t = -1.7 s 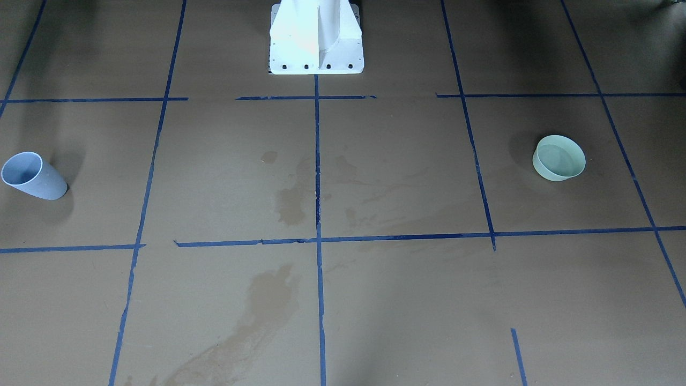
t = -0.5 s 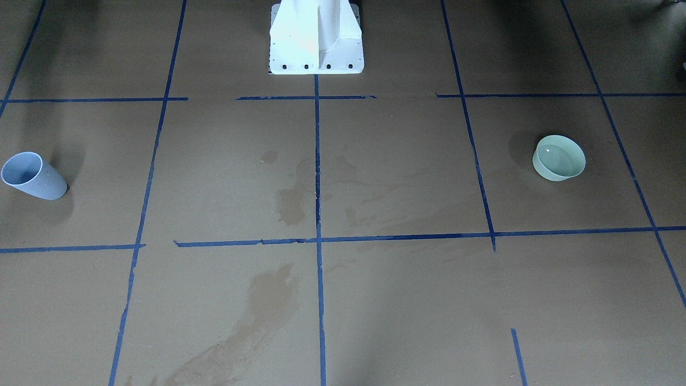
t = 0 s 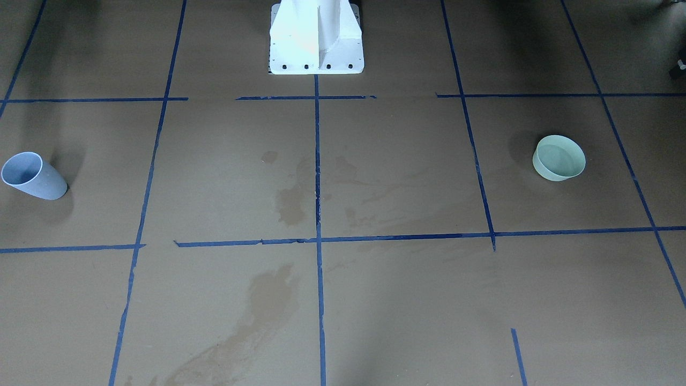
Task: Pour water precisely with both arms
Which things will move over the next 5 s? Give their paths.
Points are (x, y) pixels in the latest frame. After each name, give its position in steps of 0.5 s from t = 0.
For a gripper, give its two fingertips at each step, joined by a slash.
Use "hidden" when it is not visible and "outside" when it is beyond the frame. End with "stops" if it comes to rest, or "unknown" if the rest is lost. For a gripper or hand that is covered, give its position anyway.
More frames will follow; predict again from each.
pale green bowl: (558, 158) (558, 158) (558, 158) (558, 158) (558, 158) (558, 158) (550, 159) (516, 164) (483, 168) (417, 166) (363, 163)
robot's left gripper: outside/(672, 77) outside/(671, 76) outside/(670, 77) (682, 94)/(647, 94) (634, 138)/(602, 140) (600, 154)/(571, 155) (587, 158)/(561, 160) (571, 162)/(565, 162) (528, 171)/(528, 171) (436, 165)/(435, 165) (368, 166)/(367, 167)

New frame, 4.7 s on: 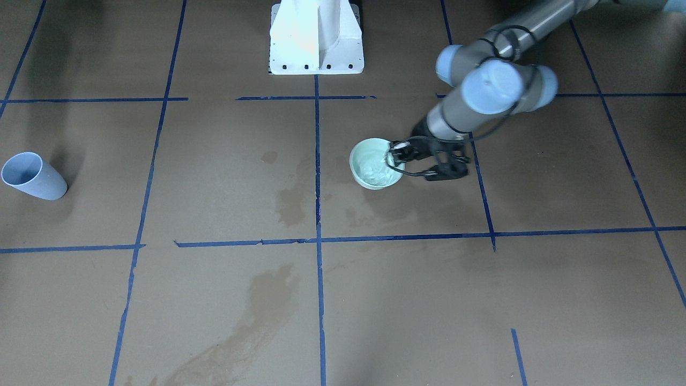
pale green bowl: (376, 163) (351, 164) (326, 165) (317, 165) stops
robot's left gripper: (400, 163)/(399, 164) (352, 167)/(351, 167) (341, 165)/(340, 165) (344, 166)/(327, 166) (347, 157)/(312, 157) (360, 147)/(324, 147) (375, 135)/(339, 136) (383, 131)/(347, 132) (385, 131)/(349, 132) stops
robot's right gripper: outside outside outside outside outside (14, 128)/outside (29, 143)/outside (43, 146)/outside (51, 148)/(6, 148) (53, 155)/(10, 155) (55, 164)/(13, 164)

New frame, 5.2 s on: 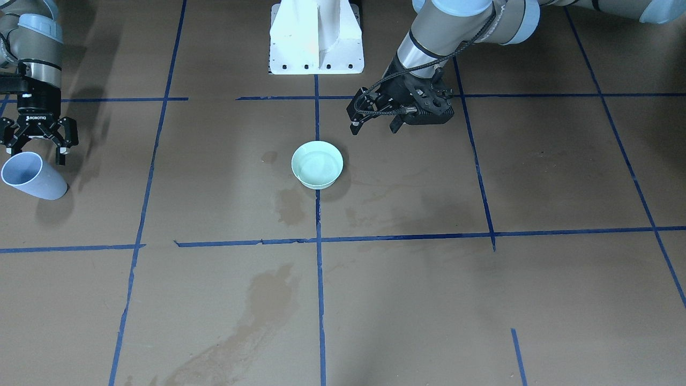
light blue cup: (33, 176) (33, 177) (33, 177) (33, 178) (33, 179) (44, 181) (56, 183) (68, 185) (128, 172) (193, 158) (249, 146)
robot's left gripper: (389, 131)/(353, 133) (389, 130)/(353, 132) (389, 130)/(353, 131) (390, 130)/(354, 131) (391, 127)/(354, 128) (392, 126)/(356, 127) (395, 127)/(359, 129) (396, 127)/(360, 129) (400, 124)/(364, 126) (406, 118)/(371, 119) (408, 118)/(372, 119)
robot's right gripper: (56, 166)/(14, 167) (63, 169)/(21, 171) (53, 172)/(11, 173) (57, 180)/(15, 181) (58, 185)/(15, 186) (57, 191)/(18, 192) (62, 196)/(22, 198) (102, 195)/(61, 201) (169, 188)/(130, 196) (239, 161)/(202, 170) (276, 151)/(240, 158)

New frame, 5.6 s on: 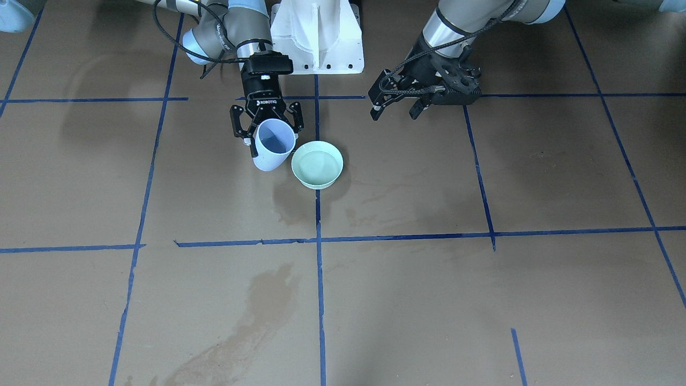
light blue cup: (273, 144) (275, 146) (276, 148) (275, 149) (273, 150) (272, 149) (271, 147) (275, 145) (278, 144) (273, 144) (191, 145)
robot's left gripper: (409, 118)/(373, 119) (412, 116)/(376, 117) (413, 115)/(378, 116) (413, 115)/(378, 116) (414, 113)/(378, 114) (415, 113)/(379, 114) (415, 113)/(380, 114) (415, 112)/(380, 113) (416, 111)/(381, 113) (416, 111)/(382, 112) (421, 108)/(386, 110)
robot's right gripper: (292, 150)/(259, 155) (290, 151)/(264, 152) (292, 154)/(271, 154) (290, 156)/(274, 155) (286, 157)/(276, 155) (282, 157)/(276, 153) (282, 155)/(277, 150) (287, 153)/(274, 149) (294, 151)/(269, 151) (280, 150)/(247, 154) (214, 148)/(179, 155)

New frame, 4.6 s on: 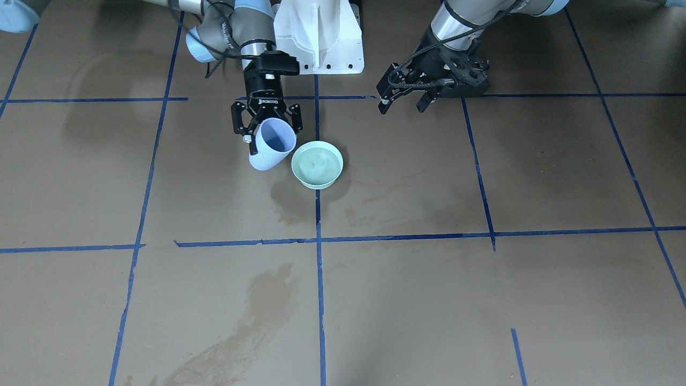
light blue cup: (272, 144) (180, 145) (117, 156) (69, 171) (32, 183) (26, 185) (24, 187) (25, 191) (27, 197) stops
robot's left gripper: (417, 110)/(382, 112) (421, 108)/(387, 110) (422, 108)/(387, 109) (423, 107)/(388, 108) (426, 104)/(392, 106) (426, 104)/(392, 106) (427, 104)/(392, 106) (426, 104)/(392, 105) (427, 102)/(393, 103) (429, 99)/(394, 100) (430, 94)/(395, 95)
robot's right gripper: (276, 150)/(242, 155) (205, 149)/(169, 155) (116, 167)/(77, 170) (66, 188)/(27, 188) (54, 195)/(16, 196) (47, 197)/(10, 198) (45, 200)/(7, 200) (50, 204)/(13, 205) (48, 209)/(11, 210) (48, 212)/(11, 212) (48, 209)/(5, 210)

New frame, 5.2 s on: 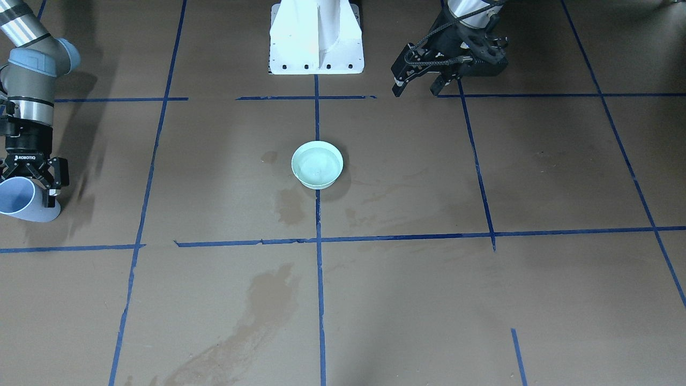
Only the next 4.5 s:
robot's left gripper: (430, 94)/(395, 95) (430, 94)/(395, 95) (429, 95)/(394, 96) (413, 107)/(378, 109) (391, 127)/(356, 131) (375, 140)/(341, 146) (366, 145)/(332, 151) (361, 149)/(328, 156) (355, 156)/(329, 161) (346, 158)/(331, 161)
robot's right gripper: (46, 207)/(3, 208) (42, 201)/outside (23, 203)/outside outside outside outside outside outside outside outside

